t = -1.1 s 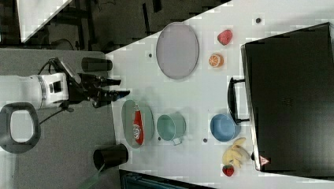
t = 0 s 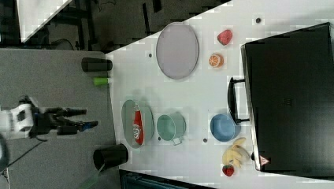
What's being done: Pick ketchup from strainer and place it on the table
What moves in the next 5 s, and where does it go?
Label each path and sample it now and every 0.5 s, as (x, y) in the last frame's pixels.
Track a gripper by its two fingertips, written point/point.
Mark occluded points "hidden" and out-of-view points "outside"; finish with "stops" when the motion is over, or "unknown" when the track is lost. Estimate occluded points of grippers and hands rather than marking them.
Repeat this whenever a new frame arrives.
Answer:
red ketchup bottle: (138, 125) (138, 125) (138, 125) (138, 125) (138, 124) (137, 122) (133, 123) (122, 128) (114, 119) (108, 102) (132, 84)
black robot gripper: (86, 112)/(98, 123) (98, 121)/(107, 127) (111, 130)/(116, 132) (121, 134)/(124, 134) (128, 133)/(131, 133) (135, 132)/(139, 133) (135, 133)/(138, 135) (123, 138)/(127, 140) (116, 130)/(120, 131) (112, 114)/(115, 116) (134, 99)/(139, 101)

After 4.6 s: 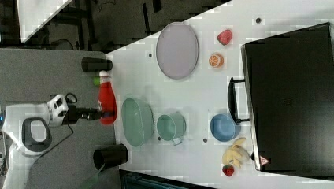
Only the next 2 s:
red ketchup bottle: (107, 100) (136, 81) (159, 82) (180, 89) (201, 96)
black robot gripper: (112, 112)/(115, 114) (137, 97)/(142, 99) (158, 98)/(162, 100) (176, 105)/(181, 108) (194, 112)/(199, 115)

